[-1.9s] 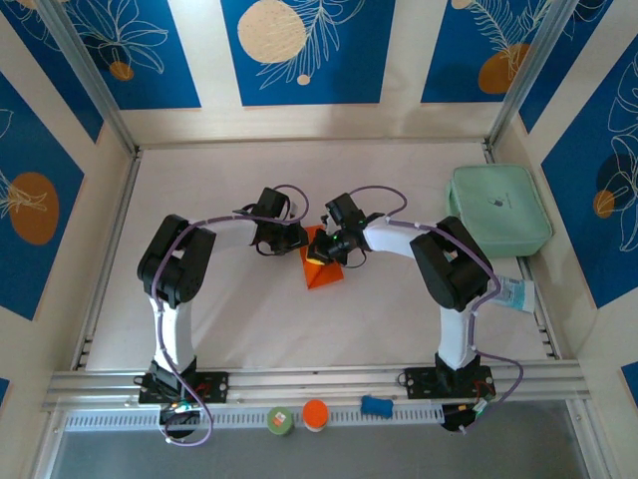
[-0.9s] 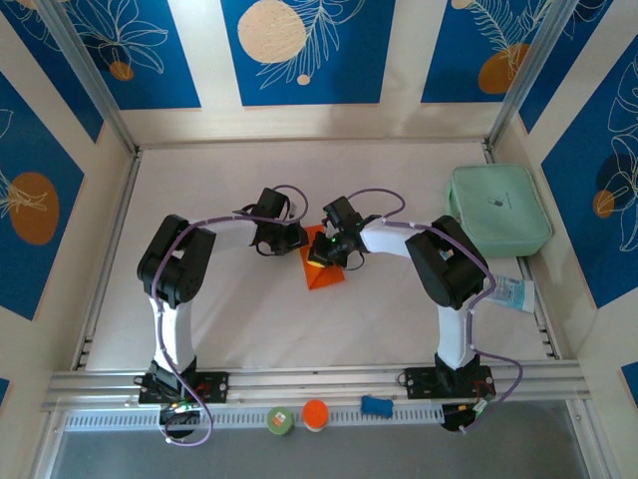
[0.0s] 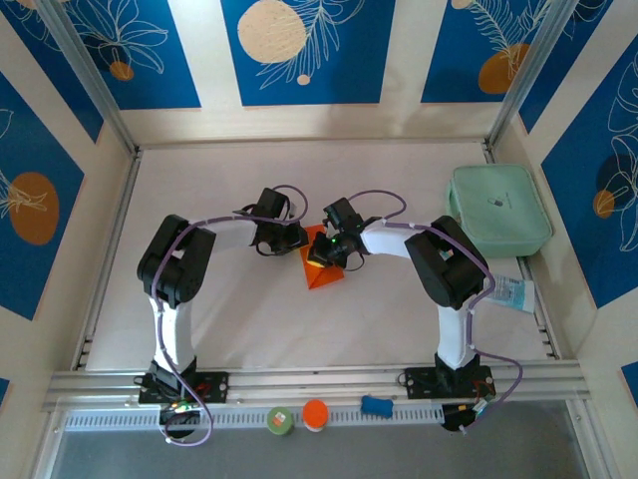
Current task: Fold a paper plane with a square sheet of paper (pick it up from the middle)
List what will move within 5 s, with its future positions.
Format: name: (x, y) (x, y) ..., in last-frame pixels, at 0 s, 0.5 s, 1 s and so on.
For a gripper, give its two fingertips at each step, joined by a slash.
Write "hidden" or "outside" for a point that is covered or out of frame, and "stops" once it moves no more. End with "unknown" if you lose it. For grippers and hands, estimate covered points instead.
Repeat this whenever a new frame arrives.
robot's left gripper: (304, 246)/(307, 245) (304, 246)/(307, 245) (304, 246)/(307, 245) (294, 240)/(300, 237) (279, 236)/(285, 231) (290, 253)/(294, 250) (302, 255)/(304, 254) (307, 257)/(308, 256) (304, 259)/(305, 259) stops

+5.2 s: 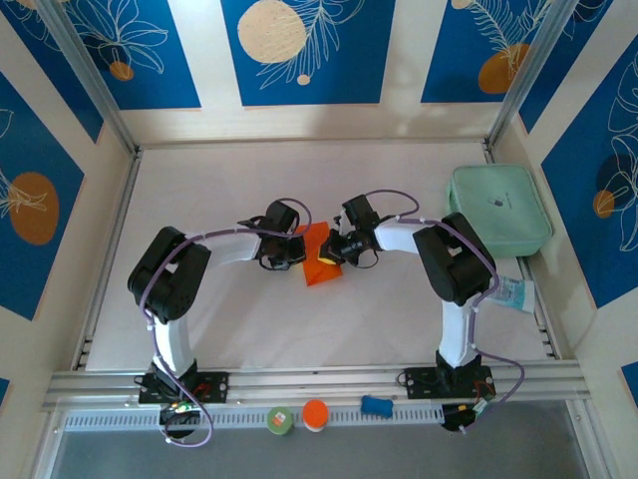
robot's left gripper: (302, 260)/(302, 260) (301, 259)/(302, 259) (310, 263)/(312, 262) (311, 273)/(313, 272) (309, 277)/(311, 276) (308, 278)/(310, 278) (306, 282)/(308, 281) (298, 288)/(300, 288) (304, 276)/(306, 276) stops

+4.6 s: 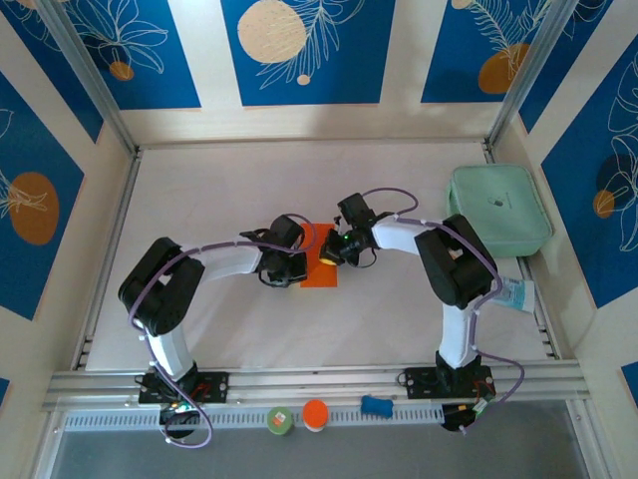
robot's left gripper: (302, 279)/(303, 279) (302, 279)/(303, 279) (301, 280)/(302, 280) (302, 280)/(302, 280) (303, 265)/(308, 264) stops
robot's right gripper: (322, 260)/(322, 260) (314, 272)/(314, 272) (321, 266)/(321, 266) (343, 248)/(343, 248) (339, 244)/(340, 244) (334, 255)/(339, 258) (329, 259)/(336, 264) (326, 259)/(332, 264) (325, 260)/(329, 262) (321, 257)/(324, 260) (323, 258)/(323, 258)

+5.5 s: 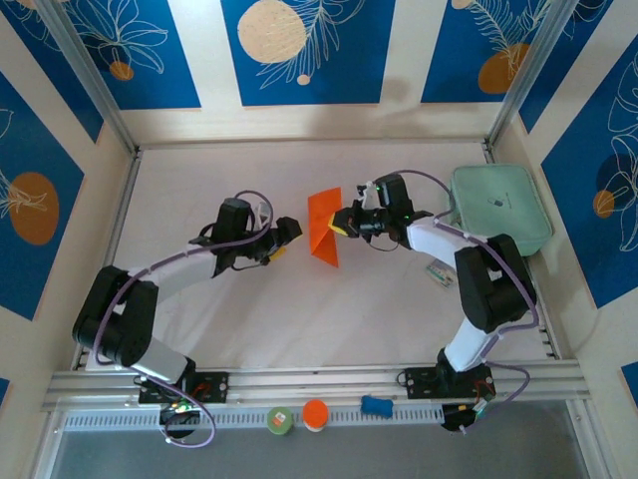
orange folded paper: (325, 226) (316, 220) (312, 220) (309, 221) (290, 232) (269, 246) (265, 248) (267, 247) (269, 247) (296, 255) (304, 258)
robot's left gripper: (286, 249)/(303, 233) (308, 242)/(318, 228) (314, 236)/(317, 230) (310, 235)/(310, 234) (268, 230)/(269, 231) (260, 250)/(264, 252) (279, 255)/(299, 257) (225, 251)/(256, 240) (207, 255)/(239, 240) (221, 255)/(250, 241) (241, 262)/(265, 246)
robot's right gripper: (330, 224)/(330, 224) (326, 218)/(326, 218) (326, 219)/(327, 220) (340, 218)/(346, 227) (365, 210)/(383, 223) (381, 217)/(400, 231) (378, 223)/(396, 236) (298, 248)/(309, 249) (265, 258)/(274, 258) (297, 269)/(305, 268) (304, 244)/(313, 245)

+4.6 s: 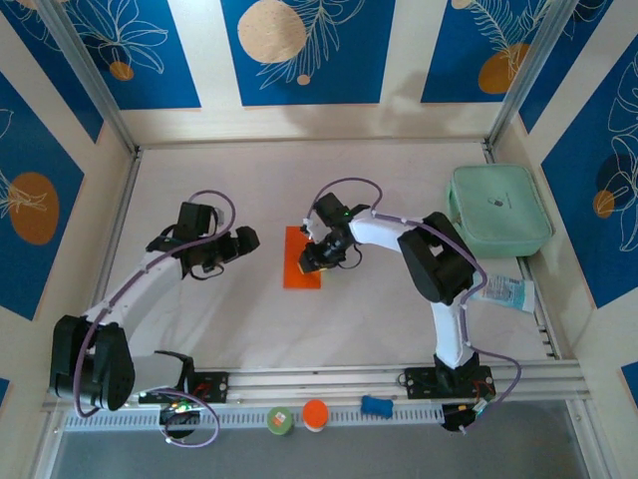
robot's left gripper: (225, 257)/(253, 242) (245, 262)/(268, 246) (265, 268)/(285, 252) (276, 278)/(290, 268) (283, 277)/(292, 271) (289, 272)/(298, 266) (284, 270)/(293, 264) (283, 269)/(293, 264) (290, 268)/(298, 263) (296, 260)/(296, 259) (296, 260)/(296, 260)
robot's right gripper: (304, 272)/(312, 270) (306, 244)/(315, 246) (310, 260)/(319, 263) (313, 265)/(322, 267) (314, 265)/(322, 267) (315, 264)/(323, 267) (315, 264)/(324, 266) (315, 264)/(324, 266) (315, 264)/(324, 266) (314, 259)/(327, 263) (308, 253)/(326, 246)

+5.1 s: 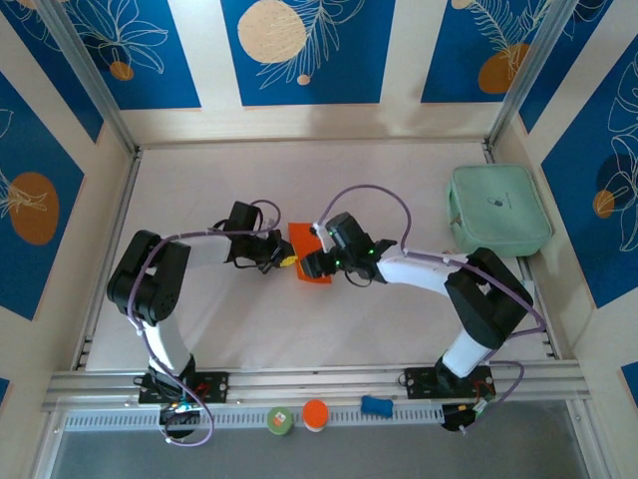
orange folded paper: (310, 252) (310, 252) (309, 255) (307, 258) (303, 263) (304, 266) stops
robot's left gripper: (296, 258)/(296, 258) (298, 256)/(298, 255) (296, 258)/(297, 258) (284, 255)/(291, 247) (290, 246)/(297, 241) (292, 255)/(294, 254) stops
robot's right gripper: (307, 262)/(325, 252) (297, 279)/(312, 260) (304, 274)/(313, 263) (309, 276)/(309, 276) stops

